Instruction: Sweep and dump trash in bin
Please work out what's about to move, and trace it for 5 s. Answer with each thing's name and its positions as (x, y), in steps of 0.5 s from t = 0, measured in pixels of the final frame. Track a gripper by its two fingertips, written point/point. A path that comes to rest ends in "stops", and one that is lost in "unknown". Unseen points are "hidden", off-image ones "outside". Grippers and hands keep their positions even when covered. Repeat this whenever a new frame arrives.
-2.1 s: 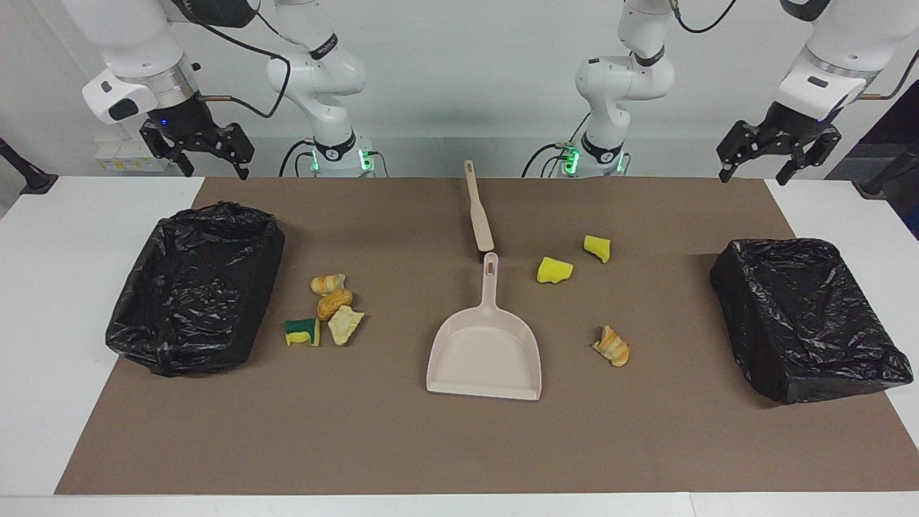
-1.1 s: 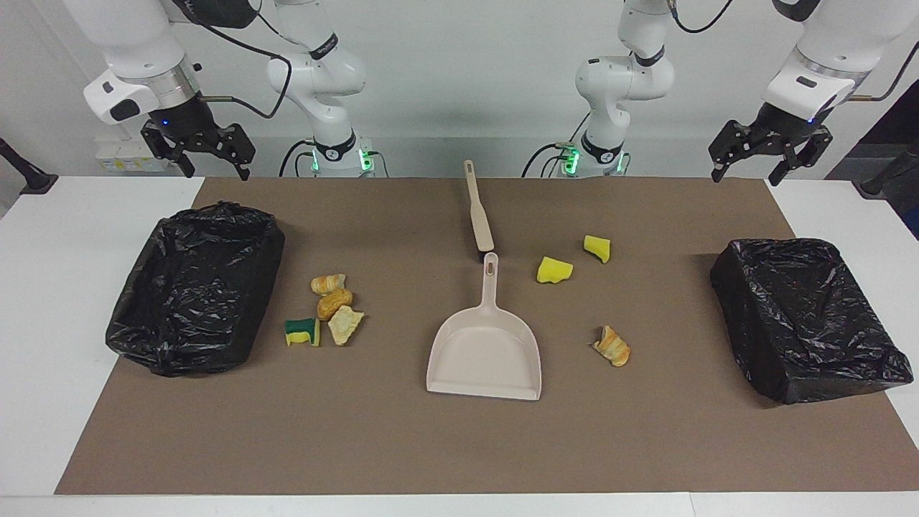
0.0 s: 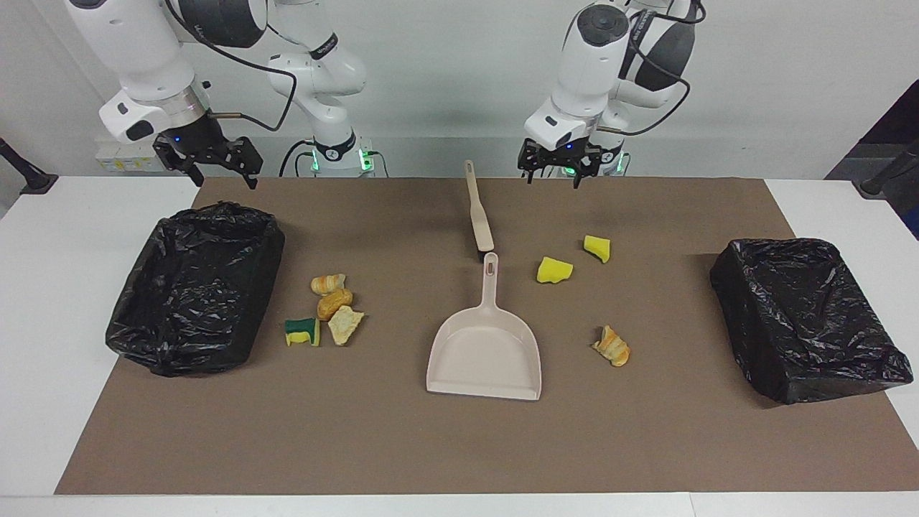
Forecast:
beige dustpan: (485, 345) (485, 345) (485, 345) (485, 345) (485, 345) (485, 345) (483, 345) (478, 344) (472, 320) (457, 280) (453, 270)
beige hand brush: (478, 213) (478, 213) (478, 213) (478, 213) hidden hidden (530, 222) (568, 232) (600, 255) (639, 303) (656, 338)
robot's left gripper: (510, 178)/(550, 182) (473, 190)/(507, 192) (460, 187)/(494, 188) (457, 185)/(490, 186) (468, 189)/(479, 189) (485, 190)/(494, 190) (524, 193)/(534, 192) (563, 197)/(573, 198) (608, 226)/(620, 227) (640, 262)/(652, 265) (672, 311)/(684, 316)
robot's right gripper: (212, 189)/(260, 191) (231, 205)/(278, 205) (289, 221)/(334, 226) (381, 267)/(424, 276) (466, 280)/(506, 288) (471, 287)/(510, 294) (478, 285)/(503, 289) (478, 285)/(492, 286) (437, 243)/(452, 240) (403, 233)/(413, 223) (393, 246)/(399, 235)

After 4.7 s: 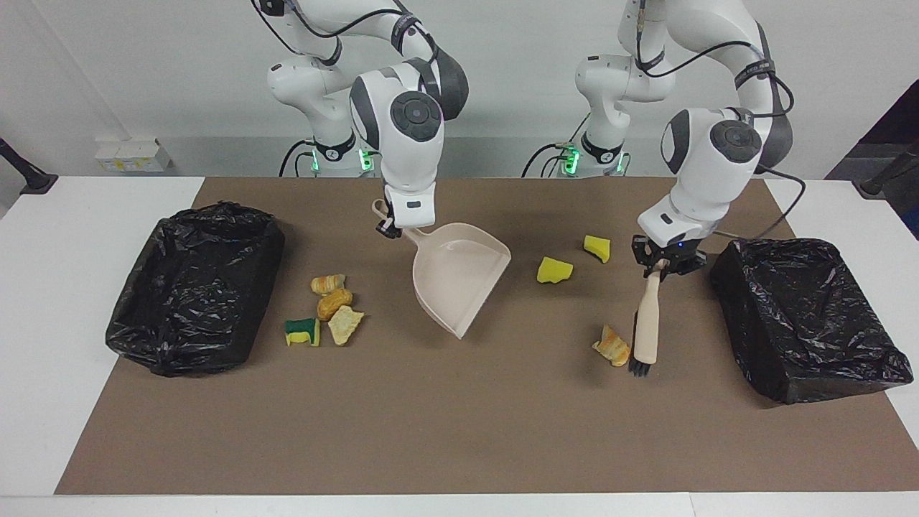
beige hand brush: (648, 319) (660, 348) (651, 339) (616, 297) (620, 258) (633, 238) (617, 236) (585, 245) (553, 255) (523, 245) (521, 247)
larger yellow sponge piece: (554, 270) (554, 270) (554, 270) (554, 270) (551, 267) (550, 266) (550, 266) (535, 268) (514, 269) (483, 259) (464, 255)
smaller yellow sponge piece: (597, 248) (597, 248) (597, 248) (597, 248) (597, 248) (597, 248) (590, 251) (564, 258) (532, 264) (502, 253) (485, 249)
croissant piece: (612, 346) (612, 346) (612, 346) (582, 310) (570, 295) (567, 292) (567, 292) (556, 293) (540, 296) (529, 296) (530, 299)
robot's left gripper: (653, 287)/(665, 290) (676, 310)/(687, 316) (650, 281)/(660, 288) (623, 244)/(631, 251) (619, 209)/(630, 210) (611, 198)/(620, 194) (581, 212)/(588, 207) (544, 225)/(553, 222) (533, 222)/(543, 221) (500, 206)/(510, 206) (508, 208)/(518, 208)
robot's right gripper: (394, 236)/(403, 226) (391, 246)/(396, 235) (396, 248)/(398, 237) (407, 249)/(409, 238) (410, 255)/(411, 244) (412, 258)/(413, 247) (411, 258)/(414, 247) (410, 257)/(414, 247) (409, 257)/(413, 246) (417, 254)/(418, 244) (417, 254)/(418, 244)

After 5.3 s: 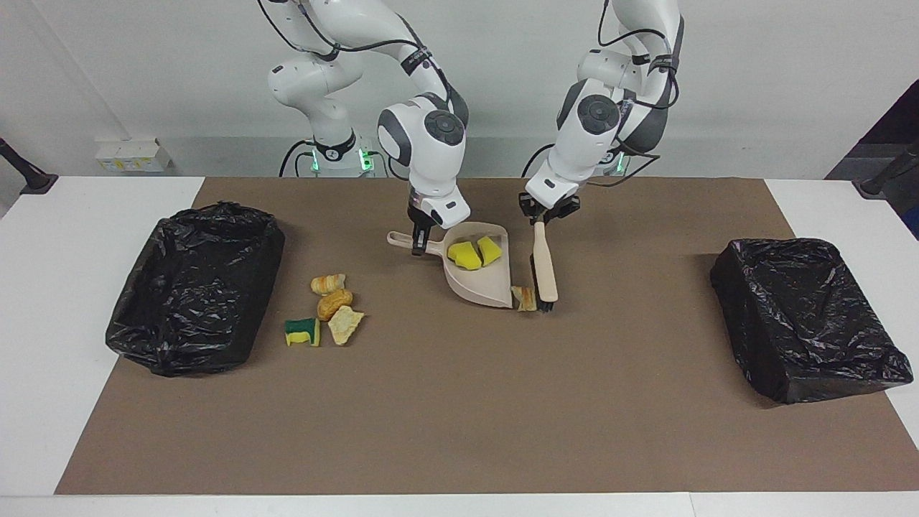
beige dustpan: (470, 261) (470, 261) (467, 263) (465, 263) (465, 263) (463, 267) (406, 251) (307, 245) (201, 232) (167, 226) (166, 231)
beige hand brush: (543, 260) (562, 280) (542, 269) (521, 252) (504, 245) (524, 242) (520, 239) (494, 221) (485, 211) stops
larger yellow sponge piece: (464, 256) (464, 256) (461, 256) (461, 256) (458, 256) (454, 258) (399, 239) (307, 229) (212, 219) (200, 221) (223, 238)
smaller yellow sponge piece: (488, 250) (488, 250) (487, 253) (487, 253) (482, 245) (477, 249) (428, 234) (342, 231) (244, 229) (229, 239) (236, 256)
croissant piece: (530, 299) (530, 299) (518, 295) (506, 284) (479, 283) (468, 287) (398, 274) (292, 268) (190, 254) (174, 252) (219, 288)
robot's left gripper: (534, 224)/(543, 224) (556, 243)/(566, 244) (534, 225)/(544, 227) (504, 206)/(513, 208) (504, 206)/(514, 207) (517, 205)/(527, 205) (500, 202)/(509, 201) (474, 182)/(483, 182) (474, 182)/(484, 181) (478, 198)/(511, 198) (553, 214)/(595, 215)
robot's right gripper: (417, 254)/(418, 244) (415, 253)/(418, 242) (413, 251)/(416, 241) (413, 250)/(416, 240) (412, 250)/(416, 240) (399, 242)/(405, 232) (329, 205)/(340, 196) (196, 186)/(212, 179) (145, 169)/(161, 164) (110, 165)/(126, 159) (103, 178)/(118, 170)

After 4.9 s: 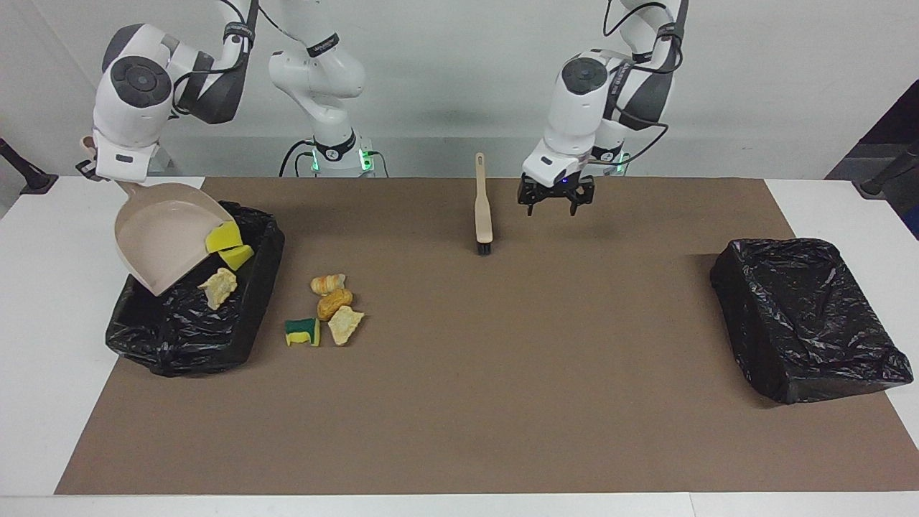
beige dustpan: (167, 231) (165, 233) (191, 216) (245, 262) (345, 315) (439, 325) (484, 333) (485, 328) stops
larger yellow sponge piece: (223, 237) (225, 241) hidden hidden (201, 258) stops
robot's left gripper: (534, 214)/(574, 214) (626, 212)/(673, 214) (686, 195)/(740, 198) stops
robot's right gripper: (105, 176)/(120, 168) (60, 149)/(76, 141) (109, 154)/(127, 146) (204, 224)/(221, 217) (340, 261)/(356, 257) (434, 263)/(448, 261) (473, 278)/(486, 278) (478, 272)/(492, 272) (460, 253)/(500, 253) (432, 187)/(473, 188) (445, 169)/(482, 169)

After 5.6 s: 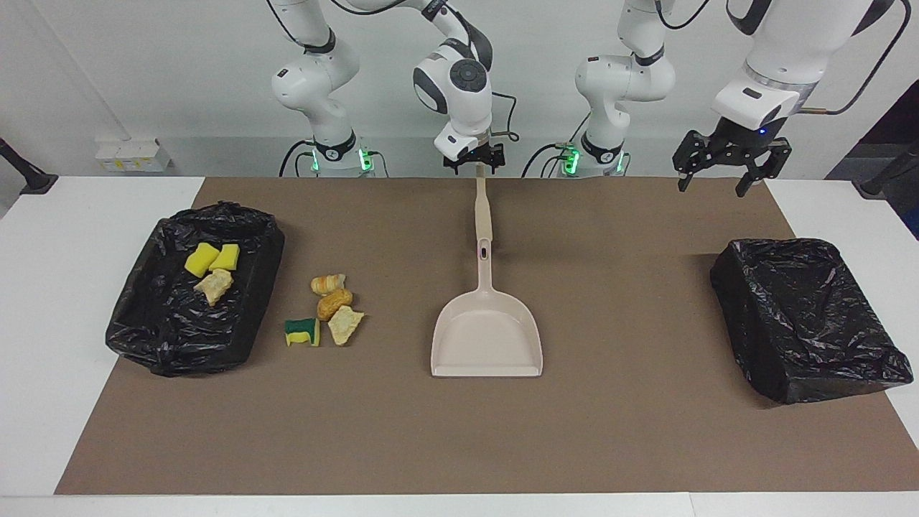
beige dustpan: (487, 326) (487, 326) (487, 326) (486, 326) (486, 327) (489, 331) (518, 340) (516, 336) (510, 319) (499, 302) (490, 287)
beige hand brush: (482, 208) (482, 208) (475, 206) (443, 209) (392, 226) (332, 263) (269, 307) (297, 314) (357, 295) (397, 284) (328, 269)
golden brown nugget: (335, 303) (335, 303) (335, 303) (335, 303) (335, 303) (335, 303) (335, 303) (335, 302) (368, 279) stops
pale bread chunk: (345, 325) (345, 325) (345, 325) (345, 325) (345, 325) (345, 325) (345, 325) (345, 325) (389, 316) (442, 310) (441, 310)
green and yellow sponge: (302, 332) (302, 332) (302, 332) (302, 332) (302, 332) (302, 332) (302, 332) (313, 329) (361, 310) (417, 307) (393, 306)
robot's left gripper: (685, 188)/(738, 192) (649, 195)/(701, 202) (516, 246)/(559, 253) (474, 266)/(513, 272) (474, 269)/(507, 274) (486, 274)/(499, 276) (534, 284)/(547, 288) (551, 285)/(562, 293) (561, 285)/(568, 295) (551, 278)/(554, 289) (541, 267)/(543, 278)
robot's right gripper: (458, 172)/(492, 172) (465, 176)/(488, 175) (476, 179)/(485, 178) (444, 161)/(453, 161) (392, 175)/(402, 176) (316, 221)/(328, 221) (244, 263)/(256, 262) (278, 269)/(289, 267) (345, 254)/(356, 253) (396, 244)/(406, 242) (322, 223)/(333, 223)

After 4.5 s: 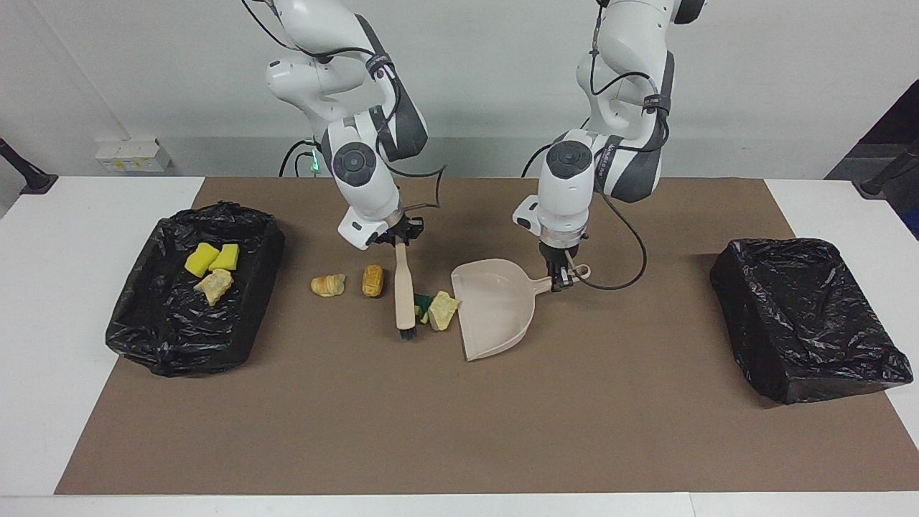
beige dustpan: (500, 303) (490, 288) stops
beige hand brush: (404, 286) (331, 269) (317, 270) (374, 272) (423, 272) (446, 263) (417, 260) (414, 269) (452, 266) (447, 260) (429, 254)
small striped bread roll: (329, 284) (329, 284) (329, 282) (376, 286) (416, 292) (430, 294) (431, 294) (447, 290) (472, 284) (477, 287) (477, 290)
golden brown nugget: (373, 280) (373, 280) (373, 280) (407, 282) (447, 283) (469, 282) (472, 281) (480, 276) (493, 269) stops
pale bread chunk: (442, 310) (441, 310) (441, 310) (445, 311) (471, 308) (489, 306) (491, 306) stops
green and yellow sponge: (419, 307) (394, 306) (393, 306) (411, 313) (447, 315) (470, 314) (472, 314) (474, 312) (479, 307) (482, 308) (477, 313)
robot's left gripper: (552, 279)/(555, 290) (541, 268)/(543, 278) (541, 268)/(544, 278) (541, 268)/(544, 278) (541, 267)/(544, 278) (542, 267)/(544, 277) (541, 267)/(544, 277) (542, 264)/(545, 275) (543, 263)/(545, 274) (544, 266)/(546, 277) (546, 270)/(549, 281)
robot's right gripper: (396, 244)/(406, 243) (326, 224)/(337, 224) (313, 228)/(324, 229) (377, 234)/(387, 233) (425, 236)/(434, 235) (466, 224)/(475, 223) (386, 219)/(397, 219) (410, 230)/(420, 230) (454, 229)/(463, 228) (442, 221)/(452, 219) (399, 209)/(410, 207)

